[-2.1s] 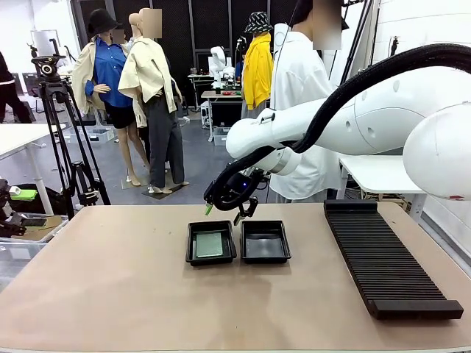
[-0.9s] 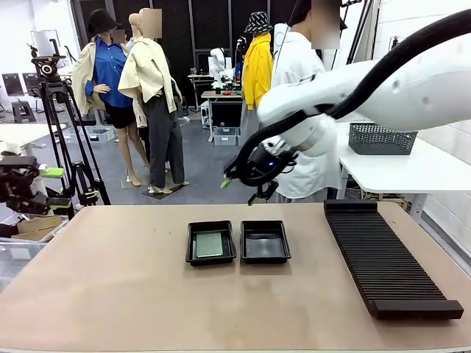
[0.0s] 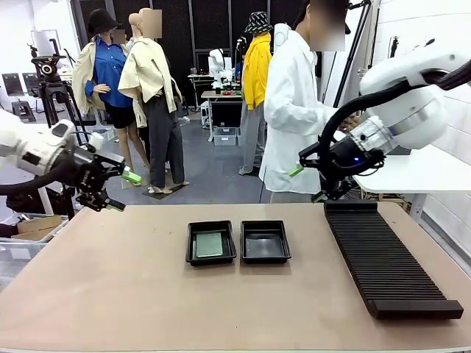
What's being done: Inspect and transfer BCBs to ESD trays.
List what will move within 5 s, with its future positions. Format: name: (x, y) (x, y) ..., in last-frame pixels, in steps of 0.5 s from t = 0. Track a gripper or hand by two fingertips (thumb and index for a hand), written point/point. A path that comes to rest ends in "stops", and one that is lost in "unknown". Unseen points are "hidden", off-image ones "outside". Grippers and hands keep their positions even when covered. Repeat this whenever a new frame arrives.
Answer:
green circuit board: hidden hidden (353, 214) (368, 228) (377, 237) stops
hand on the right: (358, 118)/(358, 127) (354, 164)/(356, 172) (355, 205)/(357, 212) (368, 221)/(375, 231) (367, 216)/(375, 224) (327, 191)/(331, 195) (293, 186)/(291, 191) (305, 181)/(302, 186) (316, 176)/(313, 181) (367, 131)/(366, 138) (385, 134)/(390, 139)
robot's left gripper: (139, 181)/(125, 207) (157, 191)/(139, 215) stops
robot's right gripper: (311, 201)/(291, 176) (332, 208)/(316, 181) (343, 228)/(326, 199) (368, 264)/(345, 230) (366, 270)/(343, 236) (366, 270)/(343, 236) (366, 270)/(343, 236) (366, 270)/(343, 236) (366, 270)/(343, 236) (372, 259)/(352, 226) (400, 236)/(390, 201)

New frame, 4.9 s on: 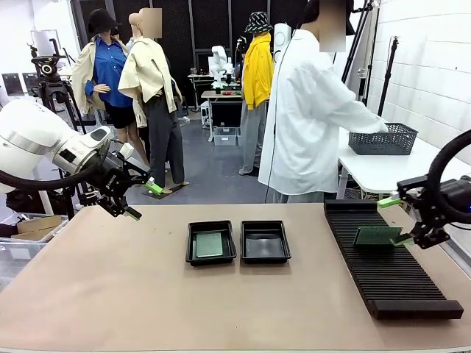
hand on the right: (386, 134)/(390, 139) (385, 135)/(389, 139) (387, 113)/(390, 117) (389, 90)/(390, 95) (394, 100)/(397, 102) (395, 99)/(400, 101) (397, 102)/(403, 109) (397, 97)/(403, 100) stops
robot's left gripper: (159, 193)/(141, 217) (161, 193)/(142, 216) (178, 198)/(155, 218) (187, 213)/(161, 229) (192, 224)/(164, 236) (197, 230)/(170, 240) (204, 234)/(177, 242) (203, 236)/(181, 243) (198, 241)/(188, 244) (193, 244)/(192, 244) (193, 244)/(193, 244)
robot's right gripper: (394, 241)/(382, 205) (406, 229)/(402, 194) (404, 230)/(405, 197) (394, 223)/(395, 192) stops

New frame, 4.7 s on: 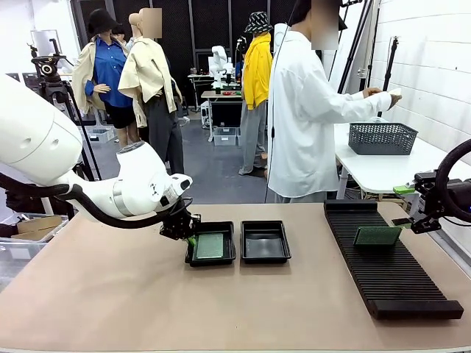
black plastic tray: (210, 243) (199, 244) (188, 245) (177, 246) (155, 246) (134, 247) (112, 248) (88, 247) (82, 247) (75, 246) (74, 247)
green circuit board: (210, 246) (198, 246) (186, 247) (174, 248) (156, 249) (137, 250) (118, 251) (96, 250) (90, 250) (84, 249) (83, 250)
green circuit board: (393, 93) (394, 92) (394, 91) (395, 90) (398, 89) (401, 88) (403, 86) (401, 84) (388, 96) (376, 107) hidden
hand on the left: (381, 90)/(383, 93) (385, 89)/(386, 92) (388, 88)/(388, 91) (392, 87)/(391, 90) (389, 87)/(390, 90) (387, 87)/(389, 89) (384, 88)/(388, 89) (382, 88)/(386, 89) outside outside outside
hand on the right: (396, 95)/(401, 97) (396, 95)/(401, 97) (396, 94)/(402, 98) (396, 94)/(402, 98) (399, 92)/(404, 95) (401, 90)/(407, 93) (403, 88)/(408, 90) (401, 86)/(406, 88) (390, 96)/(394, 99) (378, 105)/(381, 110) (363, 121)/(364, 126)
robot's left gripper: (193, 244)/(193, 244) (192, 243)/(191, 244) (178, 246)/(178, 246) (160, 246)/(160, 246) (134, 248)/(133, 249) (119, 245)/(118, 246) (95, 248)/(94, 248) (73, 246)/(72, 246) (59, 247)/(58, 247) (56, 245)/(55, 245) (58, 243)/(56, 243)

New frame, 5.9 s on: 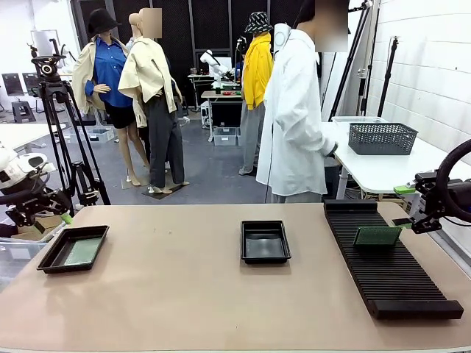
hand on the right: (333, 152)/(333, 157) (308, 182)/(304, 188) (292, 187)/(289, 192) (295, 186)/(292, 191) (308, 182)/(304, 188) (320, 183)/(316, 188) (324, 186)/(319, 191) stops
robot's left gripper: (68, 224)/(45, 233) (69, 222)/(40, 232) (69, 222)/(41, 232) (69, 222)/(41, 232) (69, 222)/(41, 232) (70, 222)/(41, 232) (81, 204)/(63, 223) (76, 195)/(69, 221) (68, 183)/(66, 211) stops
robot's right gripper: (394, 223)/(395, 192) (394, 223)/(395, 192) (394, 223)/(395, 192) (394, 223)/(395, 192) (394, 223)/(395, 192) (394, 223)/(395, 192) (394, 220)/(395, 190) (396, 217)/(395, 189) (399, 216)/(398, 188) (405, 213)/(406, 184) (423, 226)/(426, 204)

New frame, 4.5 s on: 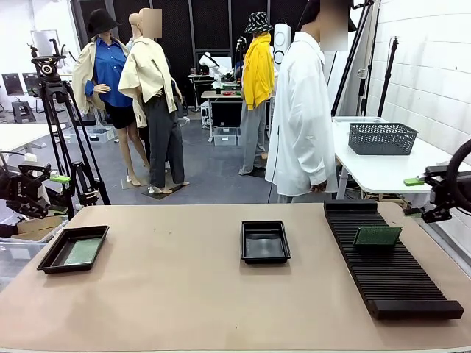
robot's right gripper: (405, 213)/(406, 184) (423, 226)/(426, 204) (404, 212)/(403, 200) (398, 200)/(396, 201) (388, 200)/(394, 212) (382, 202)/(392, 221) (382, 206)/(393, 226) (382, 207)/(393, 226) (379, 208)/(390, 227) (372, 214)/(384, 233) (370, 221)/(382, 240)

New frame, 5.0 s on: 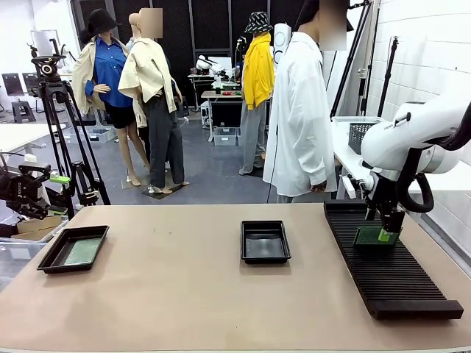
green circuit board: (378, 237) (378, 237) (378, 237) (378, 237) (378, 235) (379, 229) (382, 222) (367, 216) (346, 209) (320, 204) (308, 201)
robot's right gripper: (370, 221)/(382, 240) (370, 228)/(382, 247) (372, 226)/(384, 244) (373, 230)/(381, 242) (376, 234)/(377, 236) (376, 232)/(377, 233) (380, 223)/(381, 223) (375, 207)/(376, 208) (346, 204)/(346, 204) (320, 198)/(319, 197) (299, 195)/(298, 195)

